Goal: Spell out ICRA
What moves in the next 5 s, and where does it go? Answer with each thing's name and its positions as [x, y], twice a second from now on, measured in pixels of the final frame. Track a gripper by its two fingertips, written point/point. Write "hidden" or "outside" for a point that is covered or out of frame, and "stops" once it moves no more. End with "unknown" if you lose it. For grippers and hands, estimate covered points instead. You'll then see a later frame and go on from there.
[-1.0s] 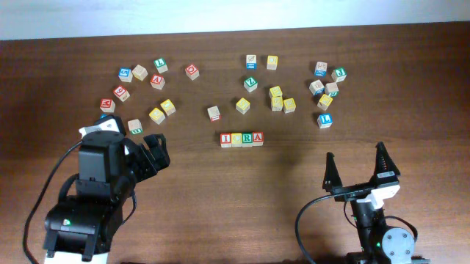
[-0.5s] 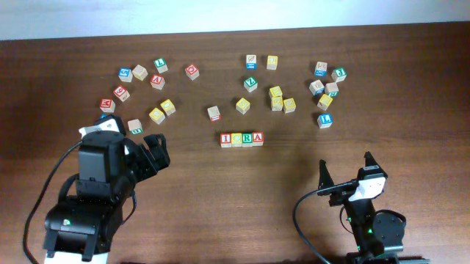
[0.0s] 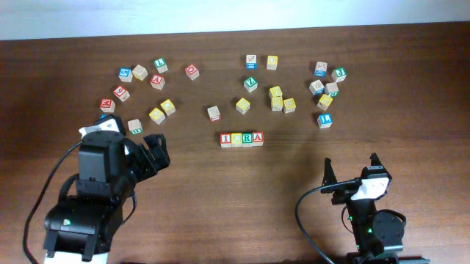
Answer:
robot's left gripper: [122, 156]/[159, 139] [122, 156]/[159, 139] [122, 156]/[159, 139] [126, 149]/[169, 153] [128, 161]/[169, 167] [133, 166]/[170, 168] [116, 168]/[156, 166] stops

